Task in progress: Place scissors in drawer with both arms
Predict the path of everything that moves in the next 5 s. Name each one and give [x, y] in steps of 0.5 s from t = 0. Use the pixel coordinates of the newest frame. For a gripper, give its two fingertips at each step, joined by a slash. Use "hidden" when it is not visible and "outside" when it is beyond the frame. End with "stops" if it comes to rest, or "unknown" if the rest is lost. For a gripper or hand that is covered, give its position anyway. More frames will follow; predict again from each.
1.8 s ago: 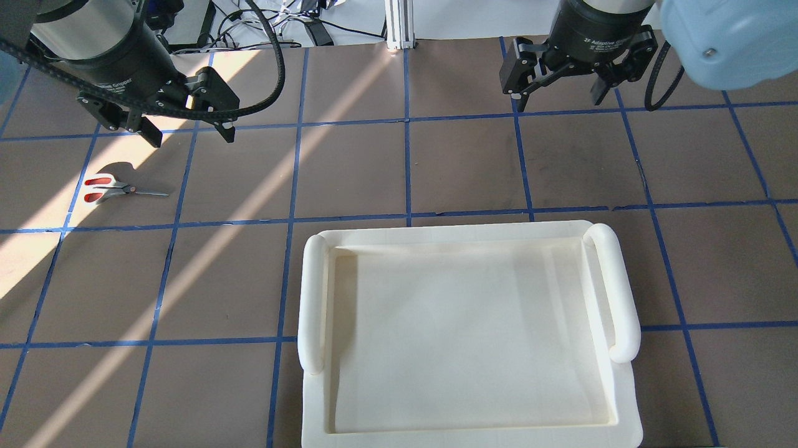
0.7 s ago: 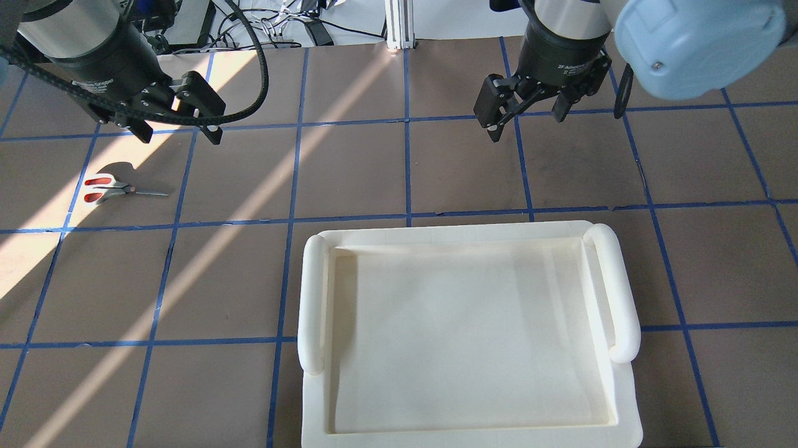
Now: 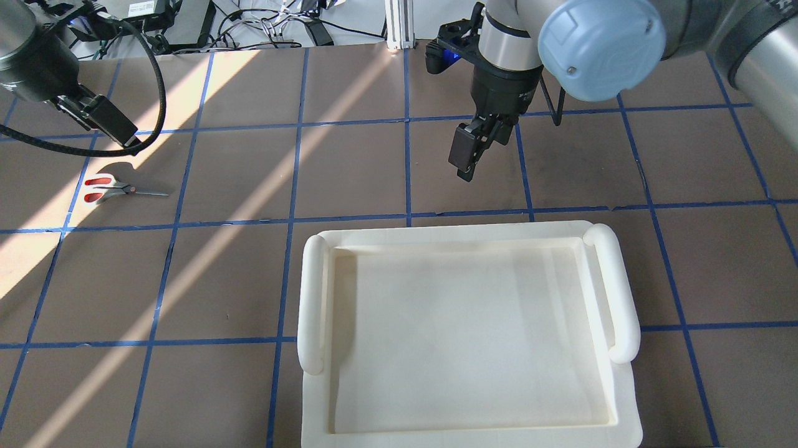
wooden drawer with white handle: hidden hidden hidden hidden hidden hidden hidden hidden [441, 266] [439, 245] [438, 225]
robot's left gripper: [97, 128]/[140, 150] [79, 137]/[101, 169] [85, 144]/[90, 182] [94, 152]/[89, 189] [107, 162]/[98, 198] [124, 170]/[112, 205] [131, 177]/[118, 211] [131, 179]/[119, 211] [129, 182]/[120, 206] [127, 187]/[122, 199] [126, 183]/[121, 195]
robot's right gripper: [466, 176]/[500, 143] [475, 193]/[485, 155] [457, 220]/[450, 183] [447, 235]/[440, 201] [446, 246]/[440, 213] [444, 252]/[438, 221] [444, 253]/[438, 224] [446, 247]/[441, 220] [442, 224]/[437, 197] [438, 200]/[434, 171] [435, 178]/[431, 147]

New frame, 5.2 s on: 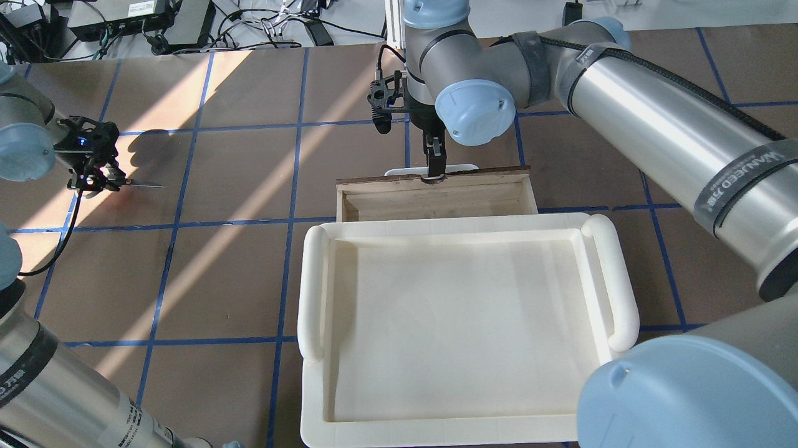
red-handled scissors: [115, 183] [121, 158] [142, 133] [182, 131] [222, 129] [292, 140] [360, 170] [383, 194] [395, 213] [400, 218] [400, 222]
robot's left gripper: [124, 177]/[119, 190] [128, 151]/[122, 164] [151, 129]/[145, 143] [182, 121]/[176, 135] [227, 120]/[222, 136] [297, 132]/[296, 148] [365, 163]/[366, 179] [392, 190]/[393, 207] [399, 209]/[399, 226] [404, 215]/[404, 231] [405, 220]/[405, 236]
robot's right gripper: [434, 173]/[430, 142] [434, 167]/[431, 134] [431, 161]/[429, 120] [438, 139]/[445, 94] [471, 131]/[502, 86] [503, 136]/[561, 104] [499, 155]/[566, 137] [507, 154]/[575, 140] [517, 135]/[588, 130] stops

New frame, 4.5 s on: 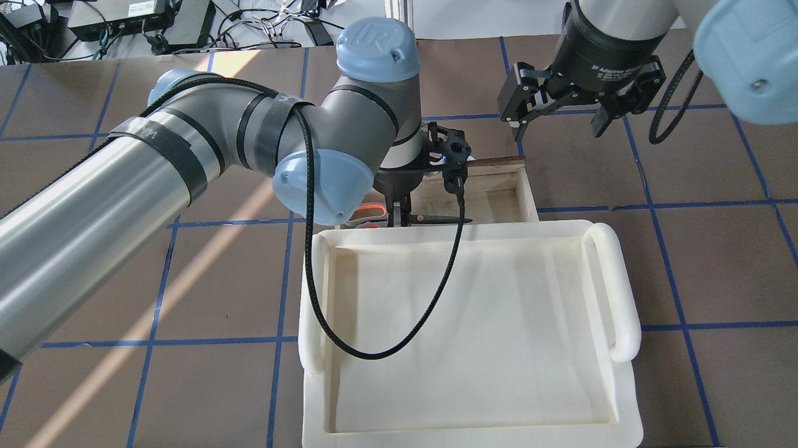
robot's left gripper: [404, 215]/[404, 231] [405, 220]/[405, 236] [407, 215]/[406, 237] [407, 192]/[409, 232] [384, 159]/[405, 198] [312, 122]/[360, 152] [222, 107]/[281, 114] [172, 112]/[231, 110] [163, 129]/[225, 124] [163, 135]/[225, 129] [172, 134]/[235, 129]

